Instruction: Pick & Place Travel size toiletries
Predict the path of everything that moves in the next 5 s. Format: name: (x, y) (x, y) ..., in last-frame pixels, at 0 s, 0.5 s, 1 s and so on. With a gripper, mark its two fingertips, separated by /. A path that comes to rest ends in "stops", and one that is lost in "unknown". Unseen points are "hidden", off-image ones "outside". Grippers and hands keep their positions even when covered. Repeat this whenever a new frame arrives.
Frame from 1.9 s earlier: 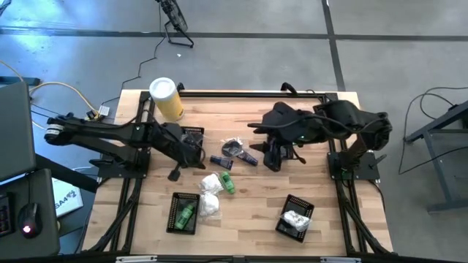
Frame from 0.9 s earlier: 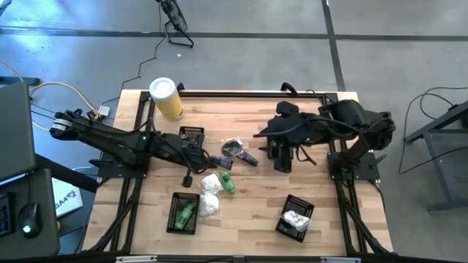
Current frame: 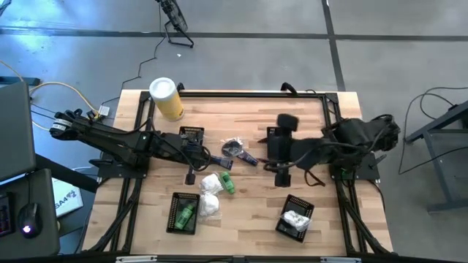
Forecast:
robot's left gripper: (219, 163)/(219, 163) (219, 162)/(219, 162) (219, 162)/(219, 162) (219, 162)/(219, 162) (219, 172)/(219, 172) (221, 186)/(221, 186) (213, 221)/(213, 221) (215, 225)/(214, 228) (220, 215)/(214, 228) (221, 215)/(217, 225) (218, 214)/(216, 222)
robot's right gripper: (257, 157)/(259, 142) (248, 152)/(246, 138) (243, 152)/(242, 140) (285, 143)/(282, 132) (309, 145)/(304, 134) (305, 148)/(299, 137) stops

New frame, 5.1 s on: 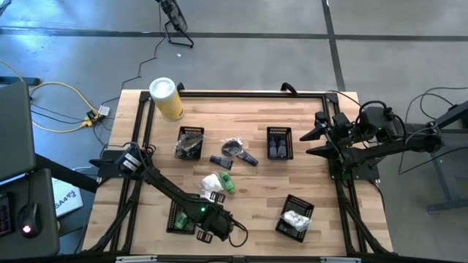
white cotton pads in clear bag: (209, 205) (209, 205) (209, 205) hidden hidden hidden hidden (250, 159) stops
robot's left gripper: (218, 214)/(216, 222) (216, 213)/(214, 220) (215, 216)/(215, 217) (218, 217)/(218, 217) (225, 209)/(225, 209) (234, 193)/(234, 193) (243, 172)/(243, 172) (250, 157)/(250, 157) stops
robot's right gripper: (304, 150)/(299, 139) (304, 150)/(299, 139) (304, 150)/(299, 139) (305, 150)/(299, 140) (305, 152)/(299, 141) (310, 159)/(302, 148) (300, 155)/(294, 144) (285, 151)/(281, 141) (263, 159)/(260, 149) (260, 160)/(259, 149) (255, 160)/(256, 149)

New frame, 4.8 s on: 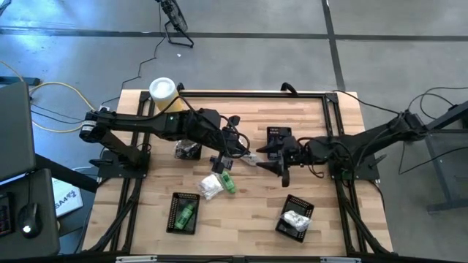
white cotton pads in clear bag: (248, 156) (247, 156) (248, 158) (250, 159) (251, 159) (254, 158) (260, 156) (271, 166) (285, 186) (298, 203) (294, 214)
robot's right gripper: (256, 163)/(256, 151) (255, 159)/(256, 148) (250, 159)/(251, 149) (251, 156)/(251, 154) (251, 155)/(251, 155) (251, 155)/(251, 155) (257, 153)/(257, 153) (275, 161)/(275, 161) (293, 181)/(293, 181) (298, 198)/(298, 198) (297, 210)/(297, 210)

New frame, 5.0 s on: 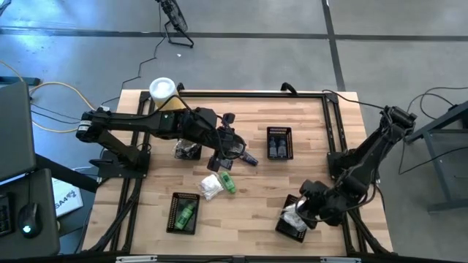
robot's left gripper: (246, 145)/(244, 154) (246, 145)/(244, 154) (246, 145)/(244, 154) (247, 145)/(244, 154) (247, 145)/(244, 154) (247, 145)/(244, 154) (246, 145)/(244, 154) (246, 145)/(243, 154) (246, 145)/(243, 154) (220, 148)/(218, 156) (219, 161)/(215, 168)
robot's right gripper: (297, 210)/(297, 210) (296, 212)/(296, 212) (296, 212)/(297, 211) (297, 211)/(299, 206) (302, 200)/(302, 197) (300, 185)/(300, 183) (296, 176)/(295, 173) (292, 166)/(291, 162) (283, 164)/(283, 160) (282, 158)/(282, 154) (282, 156)/(282, 153)

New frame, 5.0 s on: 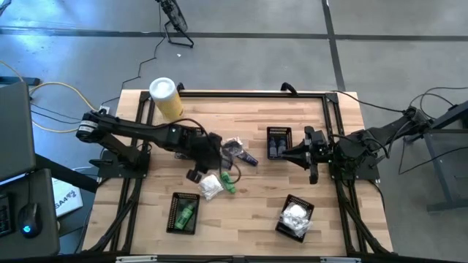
robot's left gripper: (219, 161)/(215, 168) (220, 174)/(215, 180) (230, 179)/(224, 185) (233, 188)/(227, 192) (236, 191)/(229, 194) (236, 191)/(230, 194) (235, 192)/(229, 196) (235, 192)/(230, 195) (234, 193)/(230, 195) (234, 194)/(230, 196) (240, 192)/(237, 194)

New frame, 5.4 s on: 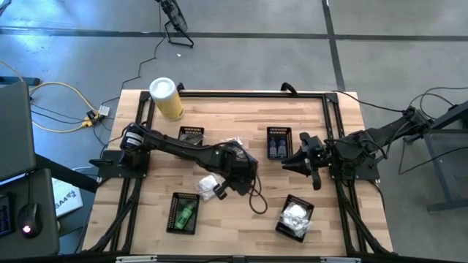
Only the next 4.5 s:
robot's left gripper: (243, 186)/(243, 186) (241, 175)/(241, 175) (242, 167)/(242, 167) (233, 171)/(233, 171) (236, 169)/(236, 169) (244, 156)/(244, 156) (243, 154)/(243, 154) (243, 154)/(243, 154) (242, 156)/(242, 156) (241, 157)/(241, 157)
robot's right gripper: (282, 167)/(281, 163) (291, 167)/(290, 164) (294, 169)/(294, 168) (292, 157)/(292, 156) (291, 146)/(292, 145) (296, 150)/(296, 150) (303, 146)/(303, 145) stops

